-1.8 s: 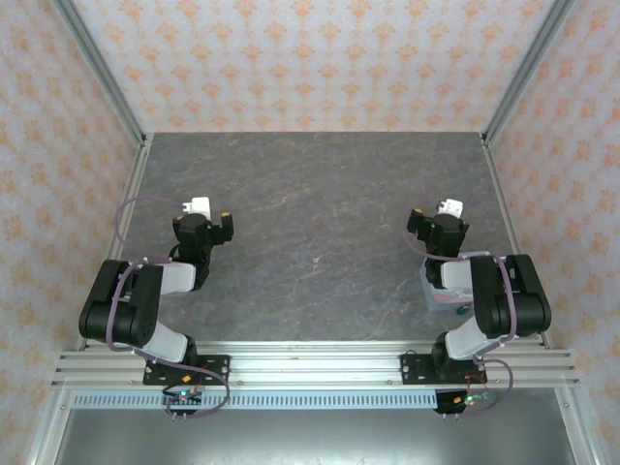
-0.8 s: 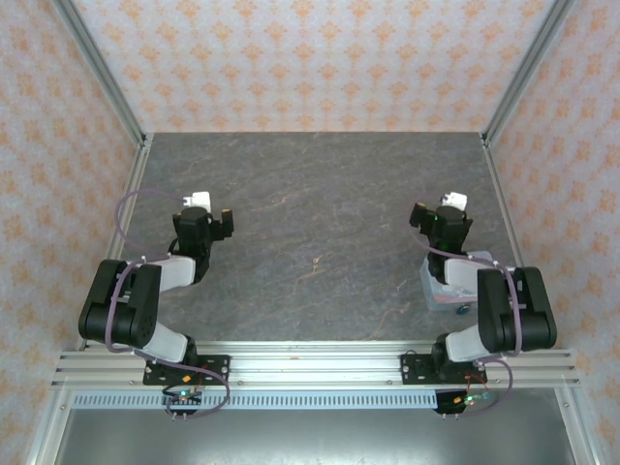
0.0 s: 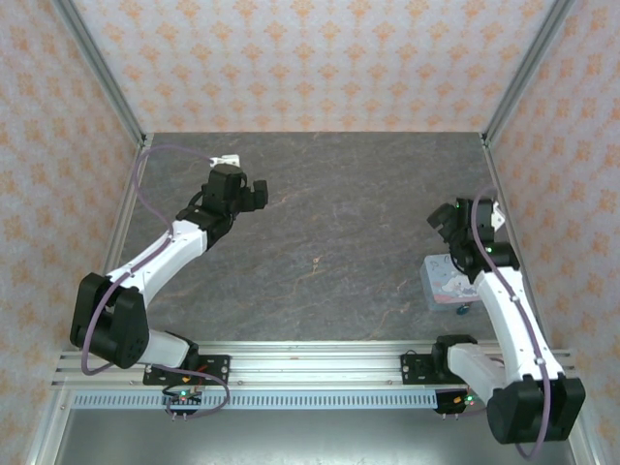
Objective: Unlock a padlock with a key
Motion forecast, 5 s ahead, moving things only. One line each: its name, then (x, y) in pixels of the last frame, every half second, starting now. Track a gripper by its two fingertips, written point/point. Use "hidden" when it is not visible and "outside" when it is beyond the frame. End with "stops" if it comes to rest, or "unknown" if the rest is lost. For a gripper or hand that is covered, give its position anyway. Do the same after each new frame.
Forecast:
light blue cartoon tin box: (459, 281) (459, 281) (459, 281) (454, 276) (424, 259) (417, 255) (396, 249) (384, 246) (380, 241) (368, 235) (343, 225)
small blue padlock: (463, 309) (463, 309) (463, 309) (459, 305) (422, 286) (414, 282) (393, 276) (379, 273) (376, 268) (365, 262) (342, 252)
robot's left gripper: (227, 187)/(262, 187) (236, 188)/(271, 186) (238, 190)/(272, 188) (238, 191)/(272, 188) (244, 192)/(278, 189) (252, 192)/(286, 189) (272, 203)/(304, 201) (313, 231)/(342, 232) (348, 237)/(376, 237) (345, 225)/(373, 222) (309, 215)/(337, 208)
robot's right gripper: (434, 220)/(464, 242) (448, 258)/(478, 284) (459, 267)/(487, 295) (435, 249)/(456, 270) (386, 220)/(406, 236) (433, 222)/(454, 243) (414, 235)/(428, 251) (402, 231)/(412, 245) (402, 231)/(411, 243) (392, 216)/(400, 225) (353, 200)/(362, 208)

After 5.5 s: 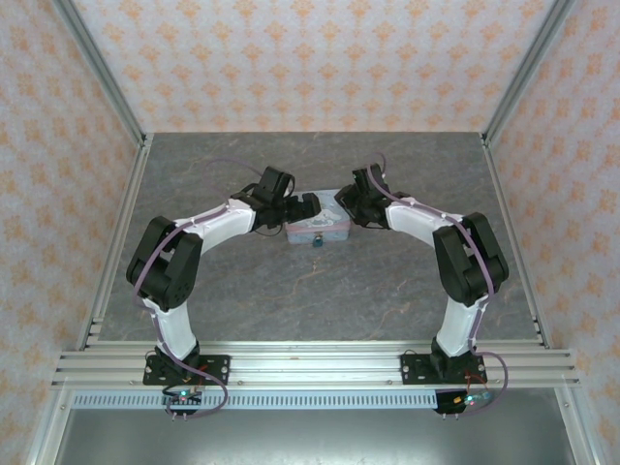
small keys on a ring: (316, 263) (316, 263) (316, 263) (316, 263) hidden (314, 265) (314, 265) (312, 266) hidden (336, 256) (337, 246)
robot's left gripper: (292, 217)/(320, 210) (292, 217)/(320, 210) (282, 212)/(309, 202) (250, 211)/(277, 197) (232, 221)/(258, 203) (234, 228)/(258, 208) (234, 226)/(258, 207) (235, 226)/(259, 206) (236, 227)/(260, 207) (244, 227)/(268, 208) (276, 230)/(300, 213)
robot's right gripper: (334, 202)/(344, 210) (330, 202)/(345, 214) (342, 200)/(361, 215) (324, 235)/(344, 241) (305, 263)/(323, 264) (303, 263)/(319, 264) (306, 264)/(319, 265) (311, 265)/(319, 265) (321, 272)/(321, 272) (338, 274)/(338, 274) (335, 247)/(335, 247)

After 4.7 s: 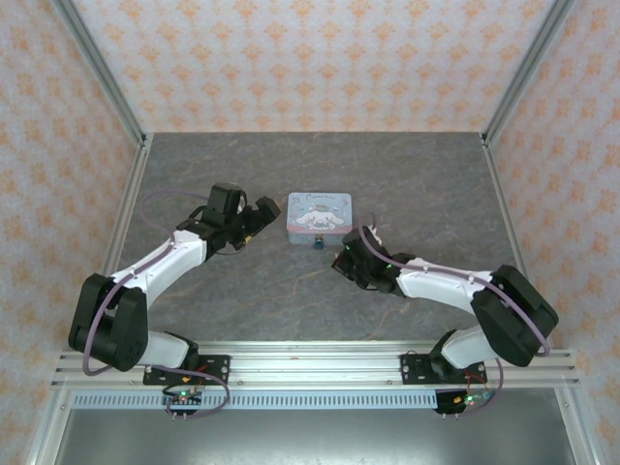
small keys on a ring: (336, 256) (335, 244) (331, 237) (329, 235) (329, 234) (331, 233) (333, 232) (333, 201) stops
robot's left gripper: (256, 232)/(280, 213) (284, 227)/(308, 210) (309, 226)/(327, 215) (324, 231)/(338, 223) (329, 232)/(337, 227) (333, 232)/(334, 231) (337, 224)/(337, 224) (336, 200)/(336, 200) (337, 194)/(337, 194) stops
robot's right gripper: (335, 265)/(335, 265) (336, 240)/(336, 240) (331, 242)/(331, 242) (330, 242)/(330, 242) (330, 241)/(330, 241) (330, 239)/(330, 239) (345, 225)/(358, 230) (340, 209)/(349, 214) (332, 201)/(337, 205) (330, 201)/(333, 203) (331, 202)/(331, 202)

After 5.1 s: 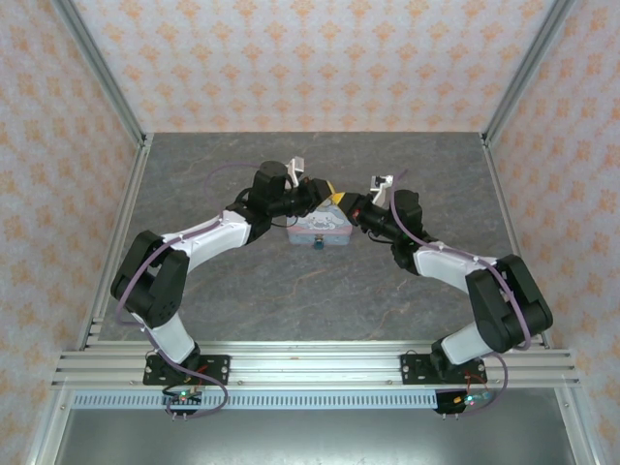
small keys on a ring: (332, 197) (331, 218) (325, 219) (319, 221) (316, 222) (316, 222) (325, 221) (319, 201) (317, 191) (315, 184) (314, 177)
robot's left gripper: (333, 196)/(337, 192) (320, 204)/(332, 188) (321, 222)/(329, 209) (324, 225)/(331, 214) (326, 225)/(331, 218) (330, 220)/(331, 219) (331, 218)/(331, 218) (324, 197)/(324, 197) (309, 173)/(309, 173) (313, 174)/(313, 174) (315, 165)/(315, 165)
robot's right gripper: (332, 202)/(332, 202) (333, 218)/(333, 218) (328, 219)/(328, 219) (322, 218)/(322, 218) (323, 218)/(323, 218) (323, 219)/(323, 219) (331, 214)/(349, 206) (349, 187)/(378, 193) (329, 180)/(346, 193) (310, 183)/(319, 194) (307, 220)/(316, 229)

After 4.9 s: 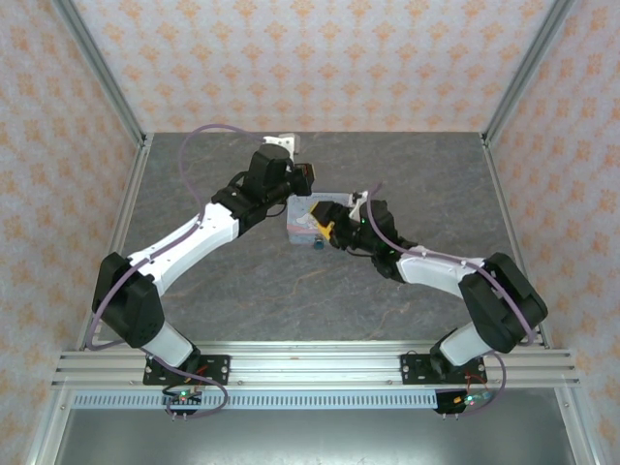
small keys on a ring: (314, 178) (317, 172) (318, 170) (319, 171) (321, 171) (323, 171) (323, 169) stops
robot's left gripper: (314, 171)/(314, 171) (317, 161)/(317, 161) (318, 161)/(318, 161) (318, 161)/(318, 161) (319, 162)/(319, 162) (324, 162)/(324, 162) (324, 158)/(324, 158) stops
robot's right gripper: (306, 214)/(315, 223) (330, 194)/(336, 205) (325, 176)/(330, 188) (308, 179)/(313, 189) (328, 191)/(333, 202) (341, 161)/(344, 172) (334, 156)/(337, 167) (321, 159)/(322, 165) (320, 159)/(320, 164) (319, 169)/(319, 172) (318, 166)/(318, 169)

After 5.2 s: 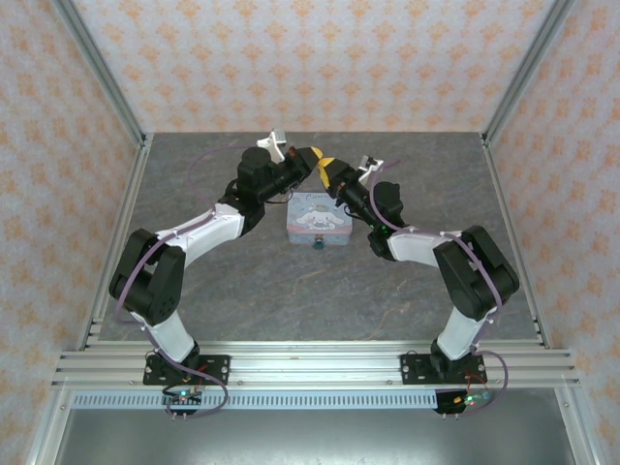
small keys on a ring: (320, 165) (320, 166) (321, 171) (323, 174) (321, 175) (321, 176) (322, 176) stops
robot's left gripper: (324, 154)/(324, 154) (323, 156)/(323, 156) (322, 161)/(322, 161) (305, 159)/(313, 149) (309, 170)/(316, 162) (320, 178)/(325, 173) (320, 175)/(325, 170) (322, 174)/(324, 172) (327, 172)/(327, 172) (327, 172)/(327, 172) (328, 165)/(328, 165)
robot's right gripper: (317, 164)/(317, 167) (317, 166)/(317, 166) (319, 171)/(319, 171) (323, 175)/(323, 175) (322, 178)/(322, 178) (322, 179)/(322, 179) (322, 181)/(322, 181) (321, 181)/(321, 181) (322, 181)/(322, 183) (335, 177)/(338, 184) (326, 173)/(328, 178)

